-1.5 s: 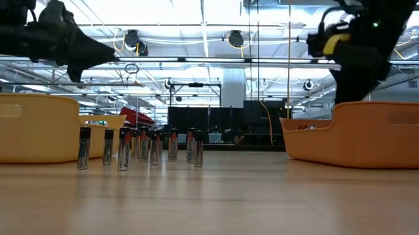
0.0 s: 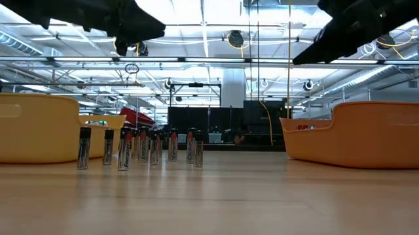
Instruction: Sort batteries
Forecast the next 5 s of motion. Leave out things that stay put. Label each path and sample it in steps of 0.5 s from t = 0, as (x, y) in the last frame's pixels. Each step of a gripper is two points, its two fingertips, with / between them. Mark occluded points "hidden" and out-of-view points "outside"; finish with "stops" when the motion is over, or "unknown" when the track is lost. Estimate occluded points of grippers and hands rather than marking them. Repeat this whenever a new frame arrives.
robot's left gripper: (166, 31)/(167, 25) (175, 70)/(176, 65) (171, 80)/(171, 76) (149, 92)/(150, 88) (150, 114)/(150, 113) (139, 115)/(136, 113) (139, 134)/(135, 133) (140, 140)/(136, 139) (142, 144)/(139, 144) (140, 150)/(138, 150) (135, 147)/(133, 146)
robot's right gripper: (294, 62)/(294, 62) (292, 47)/(292, 47) (295, 56)/(295, 56) (300, 57)/(300, 57) (299, 61)/(299, 61) (298, 64)/(298, 64) (299, 72)/(299, 72) stops

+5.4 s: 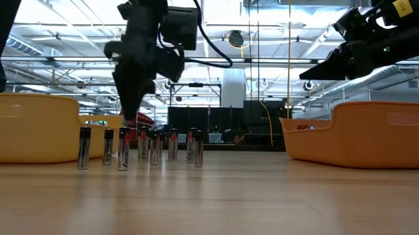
silver and black battery: (127, 117) (85, 108) hidden hidden hidden hidden hidden hidden hidden hidden hidden
silver and black battery: (159, 144) (159, 144) (159, 144) (159, 144) (159, 144) (158, 144) (148, 139) (125, 84) hidden hidden hidden
robot's left gripper: (128, 120)/(126, 119) (84, 108)/(81, 106) (133, 105)/(131, 105) (170, 130)/(169, 130) (167, 144)/(164, 144) (161, 154)/(158, 155) (147, 142)/(146, 143) (123, 94)/(122, 94) (84, 95)/(82, 93) (127, 93)/(121, 84) (103, 89)/(89, 81)
robot's right gripper: (300, 77)/(300, 77) (301, 79)/(301, 79) (301, 79)/(301, 79) (302, 83)/(302, 83) (303, 87)/(303, 87) (303, 88)/(303, 88) (303, 88)/(303, 88) (304, 90)/(304, 90) stops

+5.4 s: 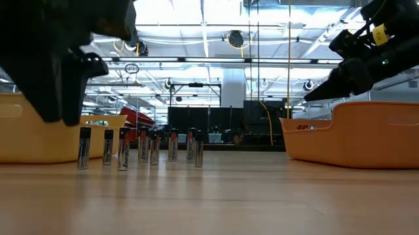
silver and black battery: (84, 148) (84, 148) (84, 148) (84, 148) (84, 148) (84, 148) (84, 148) (83, 148) (83, 148) (82, 128) hidden
yellow plastic basket: (59, 128) (60, 129) (60, 129) (60, 119) (73, 129) stops
robot's left gripper: (72, 128)/(53, 124) (77, 147)/(67, 147) (86, 147)/(81, 147) (84, 165)/(78, 169) (82, 164)/(74, 168) (75, 166)/(65, 169) (84, 165)/(76, 168) (93, 164)/(88, 166) (91, 164)/(90, 165) (89, 129)/(88, 128) (78, 99)/(76, 99)
robot's right gripper: (305, 99)/(305, 99) (304, 100)/(304, 100) (304, 100)/(304, 100) (304, 101)/(304, 101) (304, 100)/(304, 100) (304, 100)/(304, 100) (303, 99)/(303, 99) (302, 97)/(302, 97) (302, 96)/(302, 96) (298, 88)/(298, 88) (297, 88)/(297, 88)

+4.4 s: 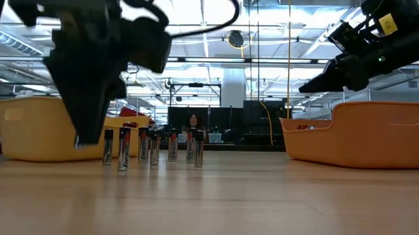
silver and black battery: (108, 147) (108, 147) (108, 147) (108, 147) (108, 147) (108, 147) (108, 147) (108, 147) (111, 154) (114, 163) (116, 163)
robot's left gripper: (89, 144)/(88, 143) (77, 93)/(76, 93) (90, 97)/(83, 99) (133, 92)/(125, 90) (117, 107)/(107, 107) (120, 110)/(110, 113) (114, 119)/(101, 125) (107, 126)/(95, 136) (113, 139)/(102, 150) (102, 144)/(87, 152) (118, 142)/(110, 144)

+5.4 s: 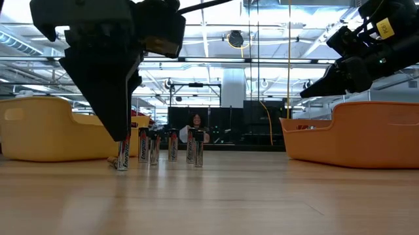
silver and black battery: (124, 149) (124, 149) (124, 149) (112, 80) (88, 84) (74, 103) hidden hidden hidden hidden hidden
robot's left gripper: (126, 140)/(121, 141) (127, 140)/(124, 140) (122, 161)/(122, 161) (112, 85)/(112, 84) (88, 90)/(88, 91) (73, 108)/(72, 109) (77, 108)/(75, 110) (123, 93)/(118, 95) (140, 103)/(128, 102) (136, 125)/(123, 127) (134, 128)/(125, 129)
robot's right gripper: (301, 95)/(301, 95) (301, 95)/(301, 95) (301, 95)/(301, 95) (301, 95)/(301, 95) (304, 94)/(304, 94) (304, 76)/(304, 76) (302, 72)/(302, 72) (299, 72)/(299, 72) (306, 74)/(304, 77) stops

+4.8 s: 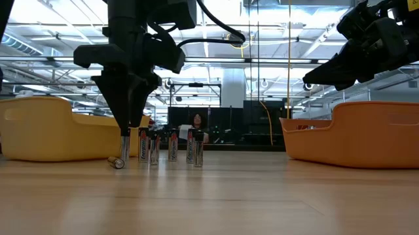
silver and black battery: (125, 145) (125, 145) (124, 138) (124, 130) (97, 117) hidden hidden hidden hidden hidden hidden
yellow plastic basket: (73, 129) (73, 129) (73, 129) (73, 129) (73, 129) (73, 129) (74, 130) (76, 130) (77, 131) (79, 131) (81, 132)
robot's left gripper: (136, 128)/(125, 129) (137, 128)/(128, 129) (128, 141)/(117, 143) (123, 141)/(120, 142) (92, 103)/(88, 103) (87, 112)/(76, 113) (107, 102)/(97, 104) (97, 123)/(85, 126) (98, 126)/(88, 131) (104, 97)/(94, 102) (120, 81)/(106, 76)
robot's right gripper: (307, 77)/(305, 80) (307, 77)/(305, 80) (307, 77)/(305, 80) (307, 78)/(305, 80) (306, 79)/(305, 81) (308, 83)/(306, 85) (308, 83)/(306, 85) (308, 85)/(306, 87) (308, 84)/(306, 86) (309, 87)/(307, 89) (310, 91)/(308, 93)

